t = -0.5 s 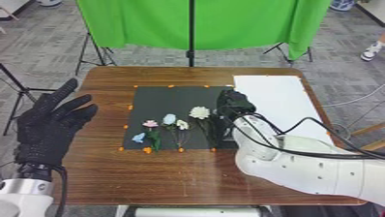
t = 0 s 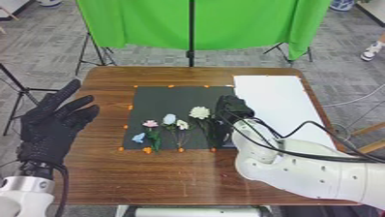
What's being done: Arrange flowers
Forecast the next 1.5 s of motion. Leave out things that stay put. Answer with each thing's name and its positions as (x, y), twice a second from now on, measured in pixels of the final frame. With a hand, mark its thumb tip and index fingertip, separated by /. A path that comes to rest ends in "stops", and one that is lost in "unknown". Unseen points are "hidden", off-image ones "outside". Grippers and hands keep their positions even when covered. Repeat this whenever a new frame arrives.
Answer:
right hand: (220, 109)/(222, 98) (220, 109)/(223, 97) (227, 98)/(228, 81) (234, 87)/(232, 66)

